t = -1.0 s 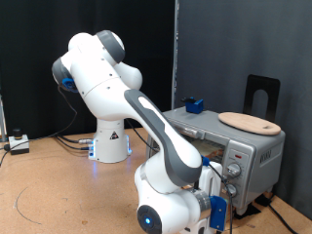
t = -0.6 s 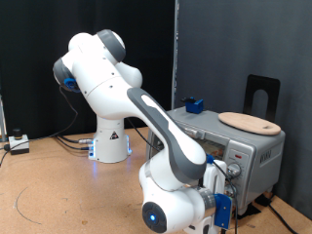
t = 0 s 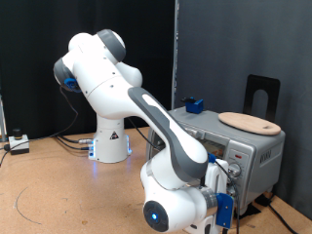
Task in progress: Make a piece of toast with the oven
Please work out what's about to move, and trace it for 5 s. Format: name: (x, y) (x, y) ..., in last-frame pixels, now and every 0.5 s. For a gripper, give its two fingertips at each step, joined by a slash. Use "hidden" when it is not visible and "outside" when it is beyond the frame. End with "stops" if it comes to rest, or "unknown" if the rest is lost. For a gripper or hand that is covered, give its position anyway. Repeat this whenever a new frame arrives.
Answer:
gripper: (226, 205)/(230, 183) (228, 197)/(230, 186) (228, 197)/(230, 186) (227, 203)/(230, 183) (225, 210)/(229, 182) (223, 208)/(227, 183) (225, 195)/(227, 186) (226, 193)/(226, 190) stops

